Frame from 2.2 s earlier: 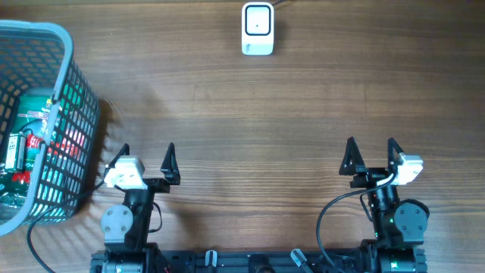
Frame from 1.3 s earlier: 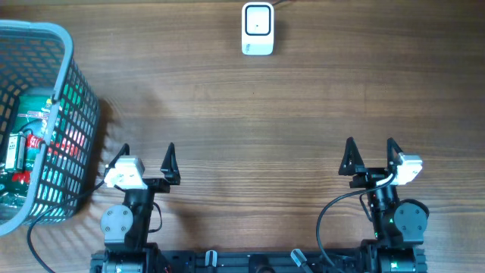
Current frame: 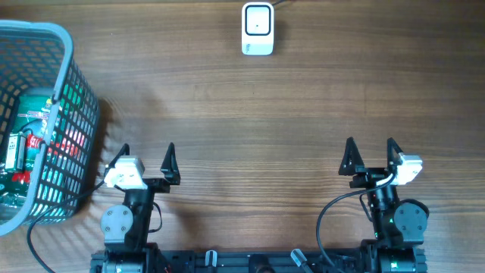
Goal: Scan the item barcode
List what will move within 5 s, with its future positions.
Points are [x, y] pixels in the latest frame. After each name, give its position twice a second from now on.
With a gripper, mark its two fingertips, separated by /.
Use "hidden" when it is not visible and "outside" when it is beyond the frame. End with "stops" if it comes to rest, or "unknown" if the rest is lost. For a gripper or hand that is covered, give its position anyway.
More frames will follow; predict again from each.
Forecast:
teal wipes packet: hidden hidden hidden hidden hidden hidden hidden hidden hidden [2, 133] [83, 88]
left gripper: [127, 144]/[172, 143] [127, 144]/[172, 143] [127, 144]/[172, 143] [117, 131]/[168, 132] [55, 79]/[129, 84] [0, 52]/[70, 58] outside [6, 140]/[26, 139] [6, 152]/[23, 155] outside [89, 76]/[104, 82]

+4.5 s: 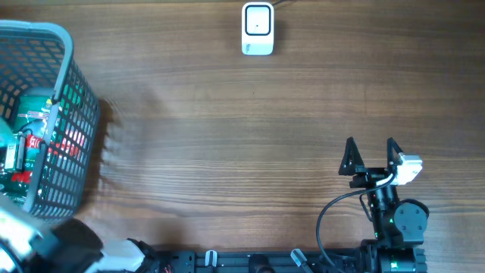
teal wipes packet: [2, 133] [83, 88] [144, 93] [199, 110] [236, 121] stops
red coffee stick sachet: [50, 146] [50, 146] [50, 146] [50, 146] [50, 146] [50, 146] [50, 146] [31, 128] [94, 99] [246, 108] [282, 143]
left gripper: outside [89, 76]/[104, 82] [138, 70]/[149, 82] [198, 62]/[206, 82] [134, 28]/[157, 57] [14, 76]/[29, 87] [23, 117]/[30, 125] [24, 120]/[27, 129] [92, 93]/[95, 100] [244, 102]/[252, 106] [279, 138]/[289, 141]

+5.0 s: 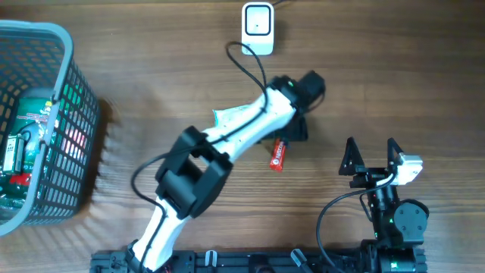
small pink tissue pack: [74, 140] [75, 140] [76, 141] [77, 142] [78, 144] [79, 144] [79, 144] [77, 145] [52, 120] [78, 87] [229, 104]
left gripper: [279, 138]/[289, 141] [171, 124]/[181, 137] [63, 110]/[72, 133] [45, 116]/[52, 141] [50, 126]/[55, 151] [52, 128]/[57, 154] [58, 127]/[61, 154] [65, 132]/[66, 155] [43, 104]/[41, 132] [72, 71]/[71, 98] [222, 98]/[234, 101]

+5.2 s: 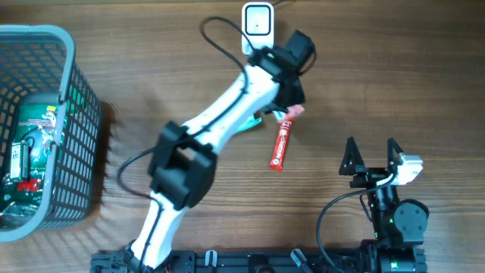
small pink tissue pack: [289, 111] [294, 119] [300, 127] stops
green and white gum pack: [19, 161] hidden hidden [19, 161] [19, 161] [19, 161] hidden hidden hidden [126, 67] [271, 107]
left gripper: [282, 108]/[299, 102] [166, 79]/[177, 99] [50, 49]/[55, 95] [11, 85]/[27, 97] [9, 121]/[26, 141] [32, 129]/[42, 149] [34, 134]/[41, 153] [28, 118]/[37, 136] [20, 88]/[33, 104] [120, 53]/[126, 77] [276, 97]/[271, 114]

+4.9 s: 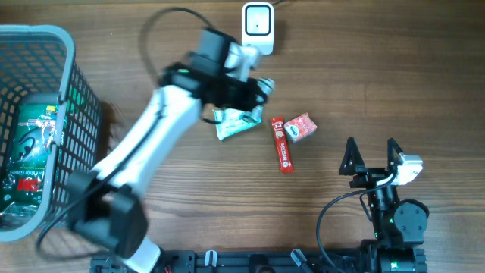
green and white gum pack: [258, 99] [321, 138] [322, 151] stops
jar with green lid: [77, 101] [77, 101] [77, 101] [77, 101] [79, 102] [80, 102] [80, 103] [77, 109] [74, 114] hidden hidden
left gripper: [262, 88]/[259, 105] [329, 132]/[318, 146] [270, 65]/[261, 98] [3, 71]/[19, 76] [53, 70]/[65, 88] [28, 64]/[49, 70] [43, 64]/[64, 74] [51, 76]/[67, 94] [58, 86]/[69, 112] [58, 91]/[66, 117] [59, 96]/[63, 122]

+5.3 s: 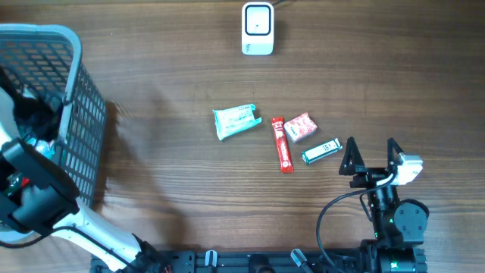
red coffee stick sachet: [283, 145] [283, 145] [283, 145] [283, 145] [270, 151] [261, 155] stops
small pink tissue pack: [300, 127] [300, 127] [300, 127] [300, 127] [284, 133] [277, 136] stops
jar with green lid: hidden [32, 52] [283, 33] [323, 103] [313, 123] [307, 126] stops
green 3M gloves package: [34, 158] [34, 158] [34, 158] [34, 158] [34, 158] [34, 158] [34, 158] [34, 158] [34, 155] [26, 121] [14, 74]
left gripper: [59, 99]/[61, 125] [35, 32]/[23, 68] [288, 17]/[280, 42] [336, 93]/[311, 102] [338, 117]/[307, 113] [243, 58]/[231, 71] [132, 36]/[135, 66] [73, 105]/[72, 129] [49, 138]/[46, 155] [28, 123]/[28, 131] [0, 93]/[5, 99]

